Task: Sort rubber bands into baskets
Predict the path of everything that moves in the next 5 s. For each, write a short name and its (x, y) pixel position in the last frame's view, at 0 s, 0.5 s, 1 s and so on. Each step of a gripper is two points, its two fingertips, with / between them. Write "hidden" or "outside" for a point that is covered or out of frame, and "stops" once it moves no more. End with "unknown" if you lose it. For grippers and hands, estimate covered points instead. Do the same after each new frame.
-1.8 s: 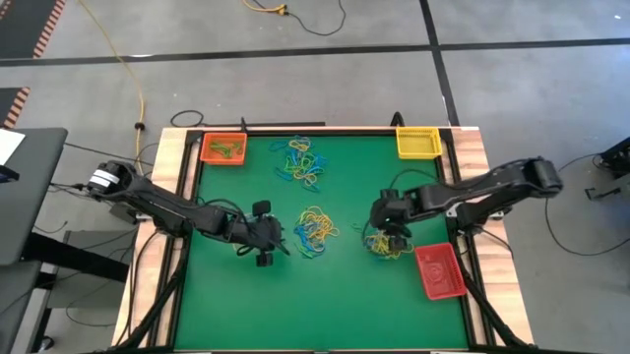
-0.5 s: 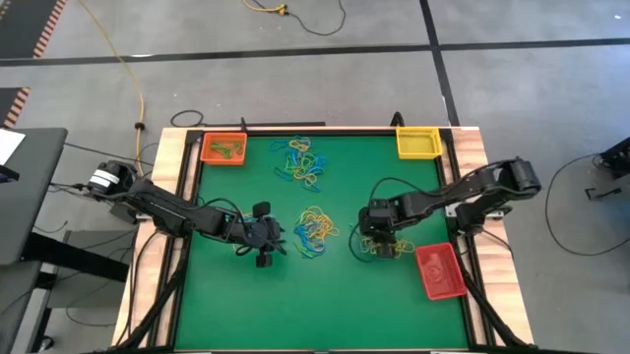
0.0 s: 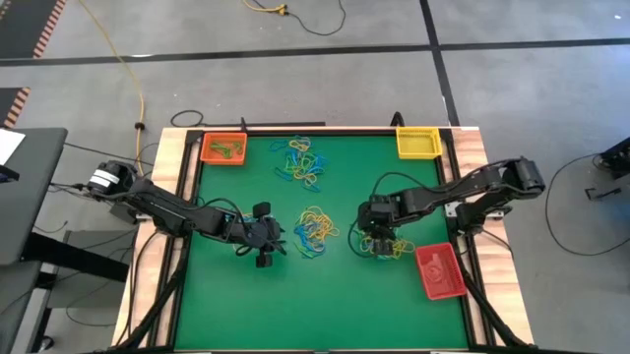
robot's right gripper: (367, 235)/(367, 230) (369, 232)/(369, 227) (369, 233)/(369, 227) (369, 232)/(369, 232) (371, 222)/(371, 222) (407, 232)/(407, 232) (438, 253)/(438, 253) (449, 263)/(451, 257) (426, 252)/(432, 238) (401, 227)/(405, 217) (392, 223)/(396, 213)

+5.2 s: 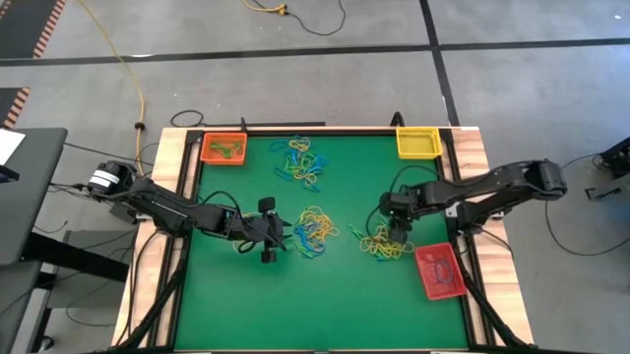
robot's right gripper: (389, 225)/(392, 215) (389, 225)/(390, 221) (389, 217)/(389, 216) (413, 225)/(413, 225) (431, 248)/(431, 247) (436, 261)/(437, 260) (440, 270)/(444, 261) (437, 270)/(441, 259) (377, 252)/(378, 240) (333, 240)/(332, 229) (318, 235)/(317, 225)

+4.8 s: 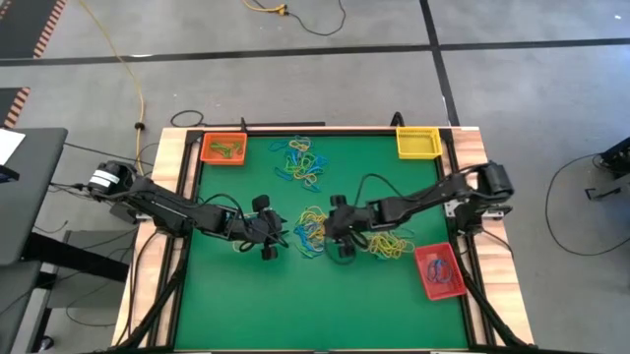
blue rubber band: (312, 230) (312, 230) (320, 231) (378, 242) hidden hidden hidden hidden (445, 276) stops
robot's right gripper: (323, 236)/(322, 226) (319, 232)/(319, 227) (329, 227)/(329, 226) (383, 241)/(383, 241) (427, 259)/(427, 259) (450, 272)/(450, 271) (446, 274)/(450, 267) (418, 260)/(421, 250) (363, 253)/(363, 241) (333, 241)/(333, 230) (321, 255)/(319, 244)

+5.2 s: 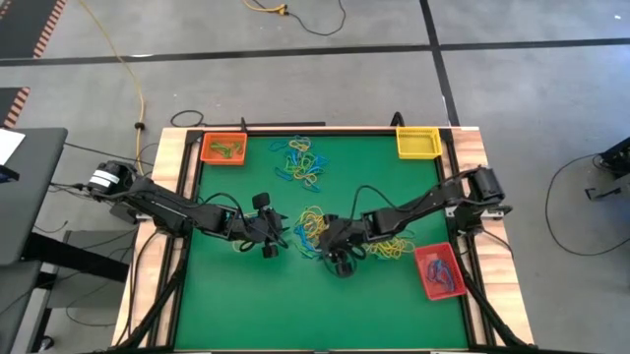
blue rubber band: (313, 251) (313, 251) (313, 251) (313, 251) (315, 251) (330, 250) hidden hidden (437, 274) stops
robot's right gripper: (319, 261)/(317, 250) (319, 265)/(317, 258) (321, 262)/(320, 255) (321, 257)/(320, 252) (320, 255)/(320, 254) (333, 252)/(333, 252) (374, 249)/(374, 249) (420, 256)/(420, 255) (444, 262)/(444, 262) (449, 268)/(450, 267) (447, 269)/(451, 264)

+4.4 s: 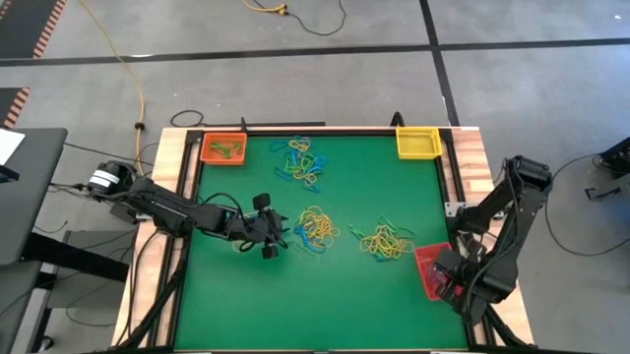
robot's right gripper: (450, 267)/(450, 266) (447, 269)/(450, 264) (446, 267)/(451, 259) (433, 256)/(438, 247) (409, 237)/(415, 228) (386, 215)/(392, 207) (370, 209)/(375, 200) (347, 208)/(351, 199) (319, 197)/(322, 190) (320, 188)/(323, 182) (317, 191)/(320, 185)

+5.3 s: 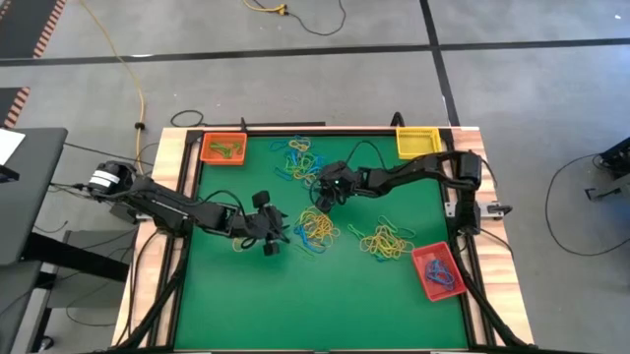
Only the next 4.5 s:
blue rubber band: (311, 186) (312, 186) (329, 195) (358, 211) (387, 226) (421, 245) (439, 263) (437, 267) stops
robot's right gripper: (315, 190)/(318, 184) (314, 191)/(317, 187) (316, 191)/(316, 191) (333, 200)/(333, 200) (386, 220)/(386, 219) (433, 247)/(433, 247) (453, 265)/(453, 264) (452, 273)/(452, 272) (450, 274)/(453, 269) (444, 267)/(447, 261)

